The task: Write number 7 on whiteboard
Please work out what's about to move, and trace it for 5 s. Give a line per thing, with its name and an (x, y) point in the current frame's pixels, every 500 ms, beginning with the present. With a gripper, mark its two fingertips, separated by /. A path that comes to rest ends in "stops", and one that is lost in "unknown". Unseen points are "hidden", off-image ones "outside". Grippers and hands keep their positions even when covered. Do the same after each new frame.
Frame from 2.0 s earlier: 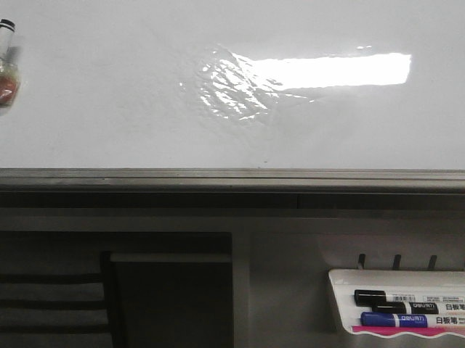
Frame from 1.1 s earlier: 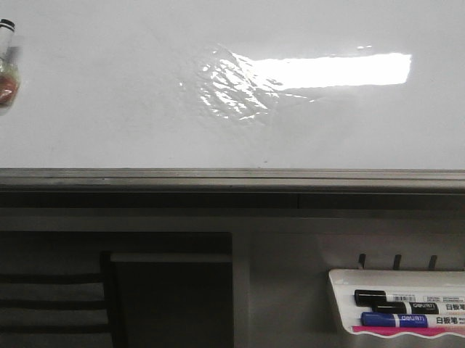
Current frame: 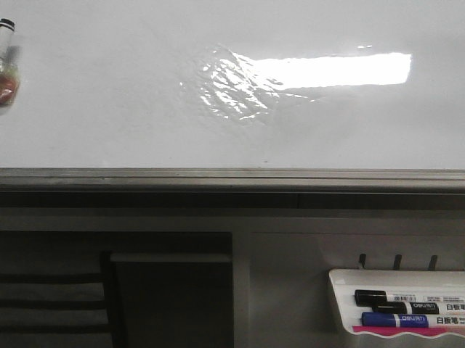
white marker with taped red magnet: (2, 72) (2, 72) (2, 72) (2, 72) (2, 72) (2, 72) (2, 72) (2, 72) (2, 63) (31, 53) (105, 61)

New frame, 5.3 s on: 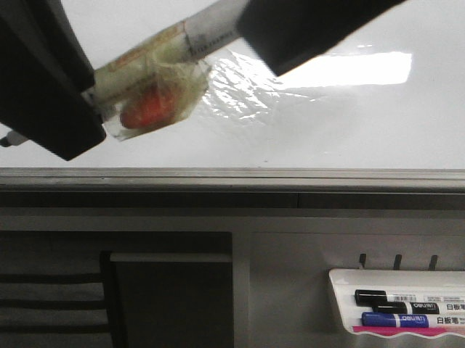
white marker with taped red magnet: (149, 67) (151, 66) (154, 64) (184, 52) (259, 24) (344, 3) (325, 11) (307, 46) (335, 52) (333, 77) (338, 69)
left black gripper: (89, 146)/(87, 81) (93, 144)/(92, 79) (98, 141)/(97, 75) (84, 119)/(81, 62) (49, 64)/(40, 27) (15, 28)/(4, 4) (9, 21)/(0, 1) (9, 16)/(0, 0) (9, 14)/(0, 0) (7, 15)/(0, 0) (72, 40)/(67, 14)
right black gripper: (259, 52)/(272, 15) (172, 84)/(190, 44) (154, 78)/(173, 47) (150, 63)/(171, 43) outside (384, 1)/(385, 0) (335, 4)/(337, 0) (304, 41)/(308, 27) (334, 48)/(338, 33) (332, 72)/(335, 56) (325, 90)/(328, 72)

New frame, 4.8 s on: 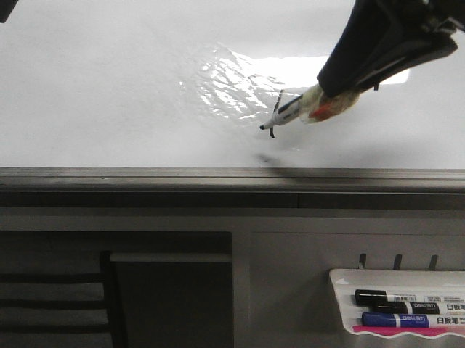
white marker with taped red magnet: (327, 95) (354, 30) (373, 7) (378, 12) (378, 10) (248, 28) (118, 45) (7, 59) stops
left black gripper: (6, 16)/(0, 0) (171, 75)/(167, 34) (278, 102)/(267, 49) (308, 92)/(296, 36) (305, 82)/(298, 33) (198, 69)/(191, 54) (90, 56)/(85, 74) (1, 48)/(0, 91) outside outside outside
right black gripper: (325, 90)/(328, 72) outside (418, 2)/(411, 0) (423, 11)/(414, 0) (421, 10)/(414, 0) outside outside outside outside outside outside

